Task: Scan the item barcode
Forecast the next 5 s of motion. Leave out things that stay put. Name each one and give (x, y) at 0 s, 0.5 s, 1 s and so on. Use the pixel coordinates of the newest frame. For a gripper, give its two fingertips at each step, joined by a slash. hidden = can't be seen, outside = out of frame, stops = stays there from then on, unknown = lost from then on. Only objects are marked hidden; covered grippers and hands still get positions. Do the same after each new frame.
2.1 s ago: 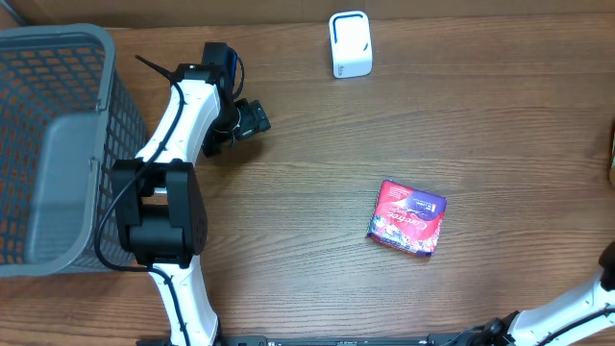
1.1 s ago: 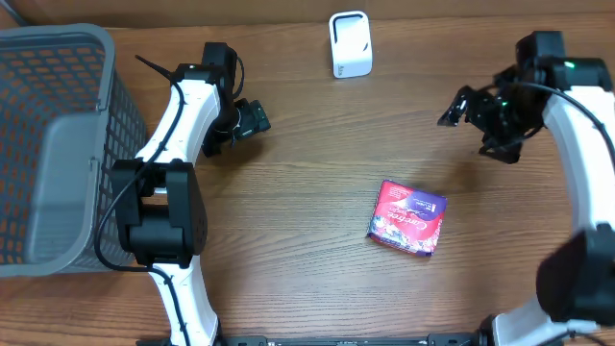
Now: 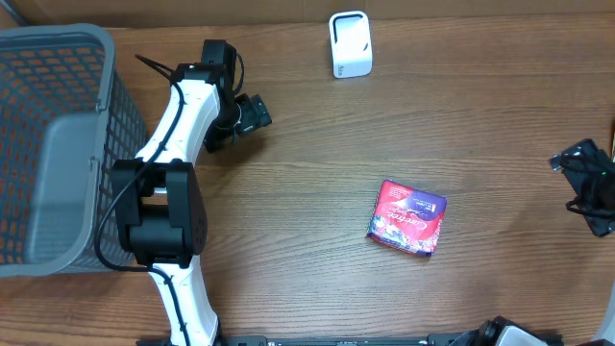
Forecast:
pink and purple Carefree pack: (407, 217) (407, 217) (407, 217) (407, 217) (406, 219) (342, 164) (265, 106) (236, 132) (236, 143) (240, 149) (243, 153)
robot's left gripper: (225, 145)/(262, 125) (303, 166)/(340, 150) (359, 191)/(399, 194) (375, 200)/(413, 203) (382, 213)/(397, 213) (347, 182)/(347, 182) (262, 108)/(262, 108) (230, 135)/(230, 135) (243, 158)/(243, 158) (231, 138)/(231, 138) (238, 155)/(246, 158)

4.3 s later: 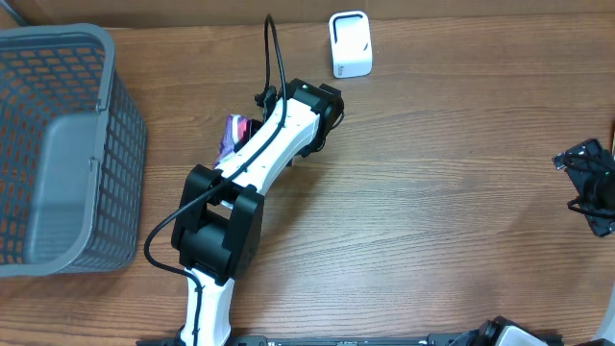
pink and purple Carefree pack: (239, 147) (242, 151) (252, 165) (258, 174) (258, 175) (258, 175) (302, 178) (332, 181) (345, 183) (350, 184) (350, 184)
robot's left gripper: (237, 149)/(237, 149) (227, 147)/(228, 148) (267, 167)/(285, 174) (309, 180)/(331, 185) (231, 135)/(249, 133) (218, 147)/(218, 147) (254, 176)/(254, 176) (313, 173)/(313, 173) (237, 140)/(280, 125) (236, 131)/(279, 117) (237, 131)/(279, 117)
robot's right gripper: (561, 163)/(590, 210) (561, 163)/(590, 210) (561, 163)/(590, 210) (561, 163)/(590, 210) (561, 163)/(590, 210) (561, 163)/(590, 210) (561, 163)/(590, 210) (561, 163)/(590, 210) (563, 159)/(591, 206) (538, 133)/(558, 177) (403, 154)/(437, 179)

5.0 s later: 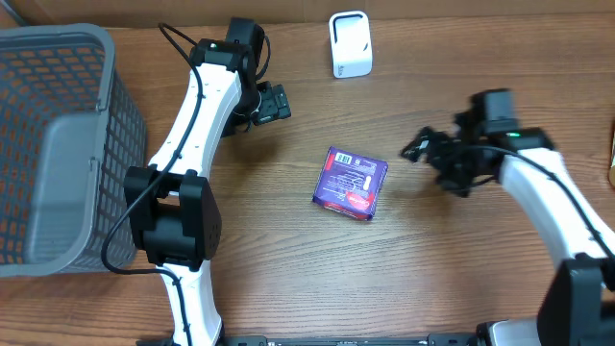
pink and purple Carefree pack: (350, 184) (350, 184) (348, 184) (347, 183) (371, 172) (433, 184) (442, 202) (406, 211) (376, 214) (378, 207) (379, 200)
robot's left gripper: (237, 131)/(279, 117) (236, 131)/(279, 117) (236, 131)/(279, 117) (236, 131)/(279, 117) (236, 131)/(279, 117) (236, 131)/(279, 117) (236, 131)/(279, 117) (236, 131)/(279, 117) (236, 131)/(279, 117) (243, 130)/(285, 113) (324, 165)/(324, 165)
robot's right gripper: (398, 157)/(430, 179) (369, 176)/(391, 189) (360, 189)/(378, 203) (357, 198)/(364, 205) (374, 197)/(375, 198) (456, 171)/(460, 172) (463, 206)/(466, 206) (402, 215)/(414, 216) (393, 216)/(395, 216) (399, 208)/(400, 208) (395, 203)/(397, 203)

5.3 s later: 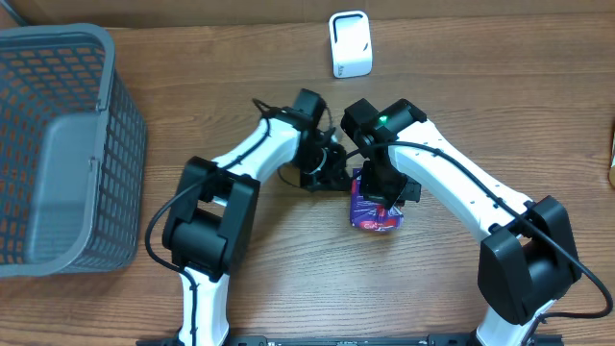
pink and purple Carefree pack: (377, 200) (374, 198) (372, 194) (364, 185) (363, 174) (360, 169) (351, 170) (342, 171) (336, 172) stops
robot's left gripper: (349, 187)/(349, 187) (354, 184)/(355, 184) (355, 183)/(355, 183) (345, 180)/(346, 180) (323, 176)/(323, 176) (279, 178)/(279, 178) (229, 132)/(234, 130) (213, 140)/(246, 125) (206, 142)/(251, 121) stops
robot's right gripper: (391, 203)/(394, 203) (386, 201)/(393, 202) (353, 196)/(383, 201) (331, 170)/(361, 177) (340, 147)/(374, 159) (327, 143)/(361, 154) (300, 153)/(336, 161) (331, 123)/(372, 132) (354, 155)/(390, 156) (347, 161)/(374, 163) (346, 167)/(368, 171)

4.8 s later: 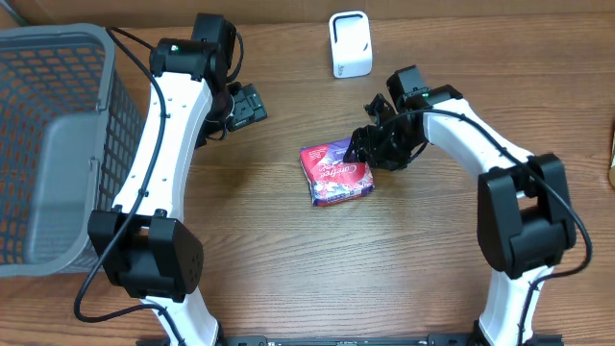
pink and purple Carefree pack: (336, 172) (334, 171) (330, 157) (338, 75) (347, 33) (352, 31) (437, 31) (604, 104) hidden hidden hidden
robot's right gripper: (346, 162)/(370, 166) (348, 169)/(361, 171) (349, 161)/(350, 162) (354, 80)/(354, 80) (364, 38)/(364, 38) (365, 46)/(365, 46) (453, 45)/(453, 45) outside outside outside outside

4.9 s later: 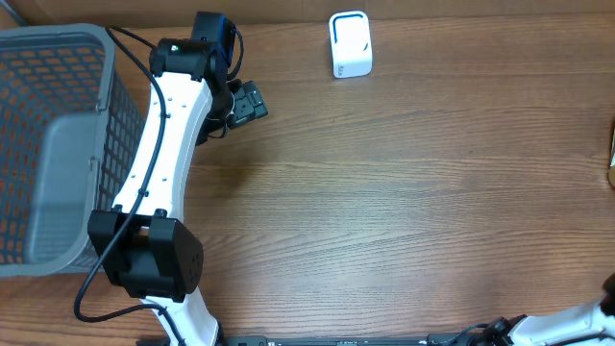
robot's right gripper: outside outside (507, 157)/(529, 179) (479, 171)/(513, 200) (470, 177)/(508, 205) (451, 180)/(490, 194) (447, 201)/(488, 199) (453, 198)/(496, 194) (459, 191)/(506, 187) (463, 192)/(509, 194) (463, 192)/(511, 194)

